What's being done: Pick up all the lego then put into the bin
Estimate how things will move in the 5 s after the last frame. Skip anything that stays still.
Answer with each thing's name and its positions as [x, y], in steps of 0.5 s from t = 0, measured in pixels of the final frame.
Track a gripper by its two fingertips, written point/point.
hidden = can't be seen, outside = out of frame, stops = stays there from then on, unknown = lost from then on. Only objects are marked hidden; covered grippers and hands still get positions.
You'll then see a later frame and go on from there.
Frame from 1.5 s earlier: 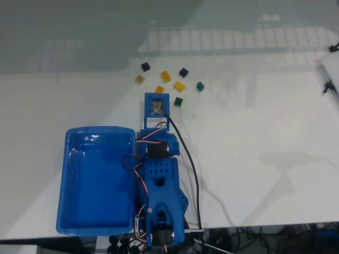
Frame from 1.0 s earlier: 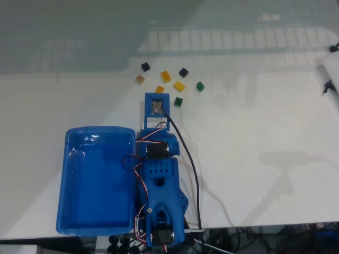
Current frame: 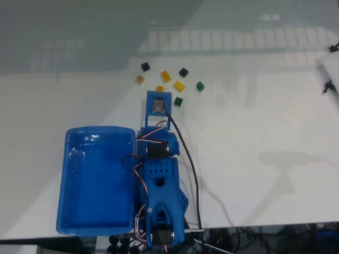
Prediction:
green lego brick: [179, 102] hidden hidden hidden hidden hidden hidden hidden [101, 170] stops
gripper: [161, 137]/[159, 137] [179, 113]/[166, 106] [188, 104]/[175, 96] [187, 106]/[175, 99] [187, 105]/[179, 100] [181, 97]/[178, 95] [105, 125]/[101, 125] [100, 153]/[81, 160] [142, 84]/[121, 71] [171, 89]/[156, 76] [167, 91]/[154, 82]

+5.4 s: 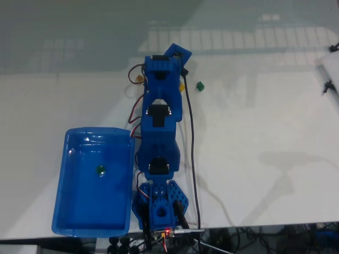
gripper: [166, 95]/[155, 89] [166, 94]/[163, 92] [149, 87]/[145, 85] [90, 149]/[85, 151] [95, 158]/[76, 166] [137, 78]/[118, 65] [147, 80]/[135, 68] [145, 81]/[134, 71] [144, 83]/[134, 74] [144, 83]/[139, 78] [143, 79]/[140, 77]

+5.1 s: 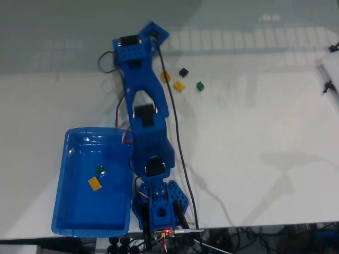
tan lego brick: hidden hidden [96, 174] [109, 184] [112, 187] stops
gripper: [137, 74]/[134, 72] [80, 138]/[75, 139] [89, 163]/[74, 170] [97, 106]/[72, 101] [142, 68]/[128, 51] [147, 64]/[138, 47] [148, 68]/[139, 53] [149, 70]/[142, 57] [149, 71]/[144, 62] [150, 70]/[148, 68] [115, 59]/[112, 56]

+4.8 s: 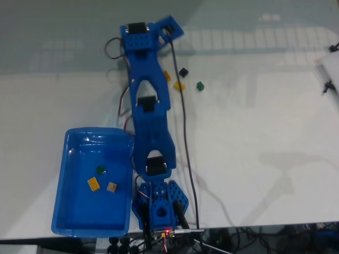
gripper: [144, 62]/[142, 59] [82, 120]/[78, 120] [89, 157]/[76, 162] [101, 106]/[80, 100] [159, 75]/[150, 57] [167, 75]/[159, 59] [170, 79]/[163, 64] [170, 81]/[163, 67] [170, 82]/[164, 70] [170, 81]/[168, 75] [135, 57]/[130, 52]

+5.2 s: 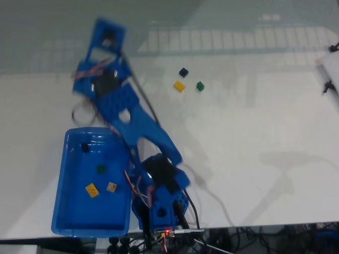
gripper: [96, 79]/[88, 75] [91, 155]/[84, 158] [96, 149]/[71, 158] [142, 77]/[124, 60] [182, 86]/[169, 68] [184, 89]/[172, 73] [189, 94]/[177, 79] [189, 93]/[178, 79] [188, 92]/[179, 82] [186, 91]/[178, 83] [184, 89]/[180, 84]

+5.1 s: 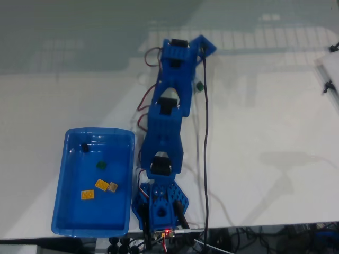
gripper: [180, 83]/[176, 78] [89, 105]/[80, 104] [92, 161]/[80, 168] [93, 135]/[65, 141] [164, 68]/[146, 53] [194, 68]/[182, 55] [194, 74]/[182, 64] [193, 76]/[182, 66] [193, 75]/[186, 68] [193, 75]/[190, 73] [191, 68]/[189, 66]

